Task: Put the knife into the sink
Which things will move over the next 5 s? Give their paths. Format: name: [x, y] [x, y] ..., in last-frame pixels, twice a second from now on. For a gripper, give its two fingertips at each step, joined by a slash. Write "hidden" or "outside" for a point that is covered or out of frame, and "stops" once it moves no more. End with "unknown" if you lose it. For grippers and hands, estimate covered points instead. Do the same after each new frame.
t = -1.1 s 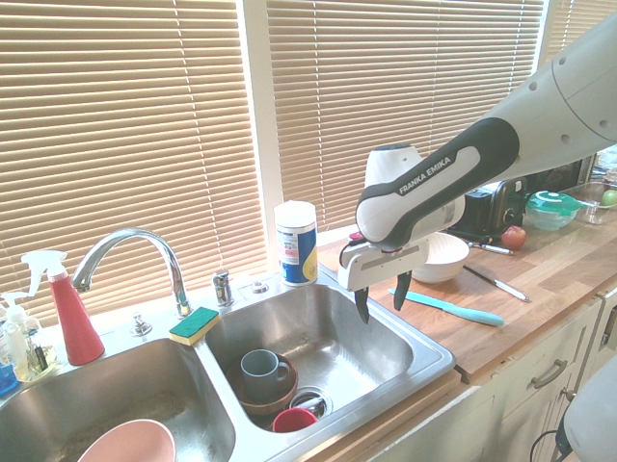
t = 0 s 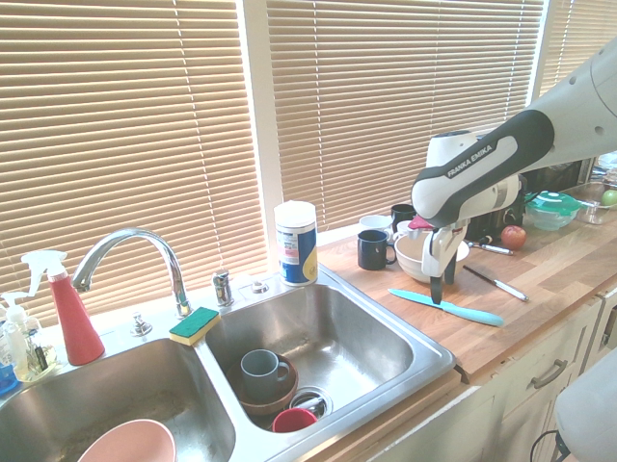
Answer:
turquoise knife: [449, 309] [449, 309] [449, 309] [449, 309] [448, 311] [446, 303] [445, 291] [430, 288] [386, 299] [342, 310] [326, 345]
robot gripper: [437, 303]/[449, 284] [448, 316]/[459, 297] [450, 321]/[462, 303] [448, 321]/[460, 305] [451, 318]/[458, 309] [449, 309]/[456, 301] [447, 297]/[454, 289] [430, 293]/[438, 285] [384, 305]/[394, 298] [338, 317]/[349, 310] [324, 351]/[335, 344]

